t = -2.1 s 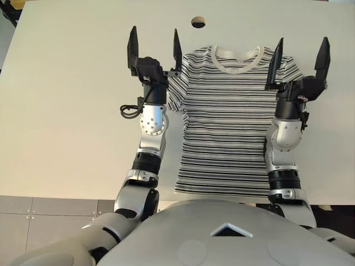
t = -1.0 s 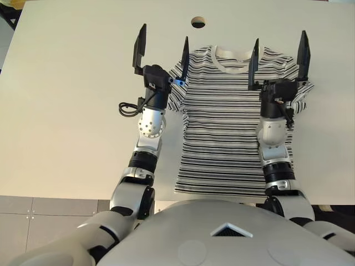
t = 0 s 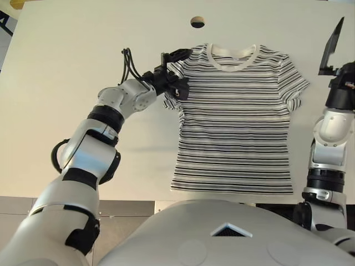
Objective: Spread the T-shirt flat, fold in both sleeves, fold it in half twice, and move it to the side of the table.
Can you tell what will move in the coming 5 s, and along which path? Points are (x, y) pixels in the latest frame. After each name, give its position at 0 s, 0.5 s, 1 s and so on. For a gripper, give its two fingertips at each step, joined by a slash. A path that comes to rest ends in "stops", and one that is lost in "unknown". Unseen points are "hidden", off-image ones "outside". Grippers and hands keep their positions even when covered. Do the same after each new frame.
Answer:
black-and-white striped T-shirt: (232, 115) (224, 114) (224, 114) (224, 114) (224, 114) (224, 114) (225, 114) (226, 114) (229, 116) stops
left gripper: (192, 51)/(189, 79) (154, 34)/(162, 55) (121, 20)/(135, 39) (140, 58)/(140, 83) (159, 67)/(154, 90) (157, 70)/(153, 83) (156, 70)/(155, 74) (161, 60)/(162, 63) (194, 58)/(194, 61) (176, 35)/(185, 50) (142, 10)/(164, 28)
right gripper: (343, 17)/(354, 17) (320, 27)/(354, 18) (293, 33)/(346, 13) (283, 34)/(335, 10) (282, 37)/(333, 14) (281, 40)/(331, 18) (281, 43)/(330, 21) (283, 45)/(332, 24) (283, 49)/(330, 31) (306, 54)/(337, 31) (327, 65)/(333, 35)

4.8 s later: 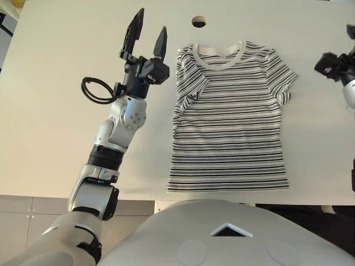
black-and-white striped T-shirt: (229, 116) (229, 116) (229, 116) (229, 116) (229, 116) (230, 116) (227, 118) (224, 120) (219, 123) (213, 125) (212, 126)
left gripper: (143, 8)/(165, 26) (139, 14)/(163, 32) (151, 22)/(171, 40) (161, 28)/(180, 47) (166, 33)/(183, 52) (168, 37)/(186, 55) (171, 41)/(187, 60) (174, 45)/(189, 64) (180, 82)/(188, 99) (188, 127)/(187, 142) (149, 126)/(153, 145)
right gripper: (338, 57)/(348, 25) (311, 76)/(310, 50) (301, 79)/(299, 57) (294, 78)/(292, 65) (295, 69)/(295, 65) (294, 60)/(296, 56) (271, 65)/(274, 58) (248, 69)/(252, 59) (250, 81)/(259, 65) (257, 94)/(273, 73) (270, 139)/(282, 116)

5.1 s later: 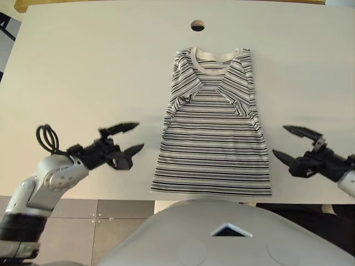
black-and-white striped T-shirt: (212, 126) (212, 126) (212, 126) (212, 126) (213, 124) (214, 109) (214, 95) (215, 86) (215, 103) (215, 119) (197, 121)
left gripper: (139, 123)/(144, 144) (161, 167)/(153, 186) (172, 174)/(163, 191) (172, 182)/(168, 190) (177, 172)/(174, 178) (174, 128)/(173, 136) (170, 84)/(173, 94) (159, 48)/(168, 58) (121, 39)/(146, 48) (84, 30)/(124, 39) (91, 32)/(129, 43)
right gripper: (272, 150)/(283, 126) (268, 182)/(264, 160) (265, 194)/(255, 174) (262, 190)/(257, 181) (257, 185)/(253, 180) (257, 136)/(260, 128) (258, 87)/(267, 76) (255, 58)/(267, 45) (237, 110)/(240, 97) (219, 163)/(214, 150) (201, 124)/(200, 104)

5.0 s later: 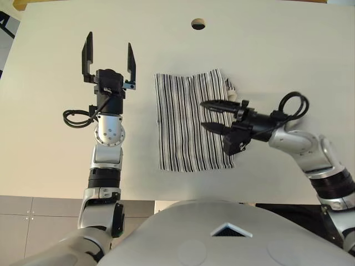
black-and-white striped T-shirt: (197, 121) (197, 121) (201, 120) (206, 119) (210, 118) (211, 118) (211, 118) (211, 116) (210, 106) (212, 95) (215, 86)
left gripper: (91, 32)/(129, 43) (113, 29)/(149, 44) (135, 65)/(156, 82) (158, 100)/(163, 119) (177, 130)/(170, 151) (183, 142)/(176, 158) (182, 151)/(178, 157) (183, 147)/(179, 152) (179, 123)/(178, 128) (174, 88)/(177, 97) (157, 59)/(167, 73)
right gripper: (201, 124)/(200, 104) (205, 91)/(207, 73) (221, 113)/(221, 94) (237, 136)/(235, 115) (248, 154)/(244, 133) (242, 155)/(236, 136) (243, 154)/(238, 143) (242, 146)/(239, 139) (245, 117)/(243, 109) (243, 84)/(246, 75) (229, 65)/(239, 50)

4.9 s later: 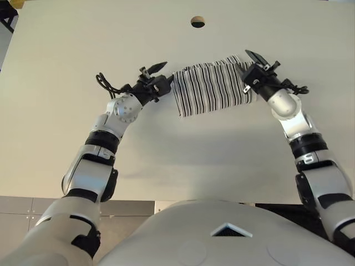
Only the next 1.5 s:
black-and-white striped T-shirt: (215, 86) (215, 86) (257, 69) (336, 100)
left gripper: (168, 62)/(174, 75) (113, 49)/(140, 64) (112, 31)/(145, 38) (94, 41)/(127, 40)
right gripper: (235, 64)/(245, 50) (204, 70)/(216, 51) (263, 60)/(272, 55) outside

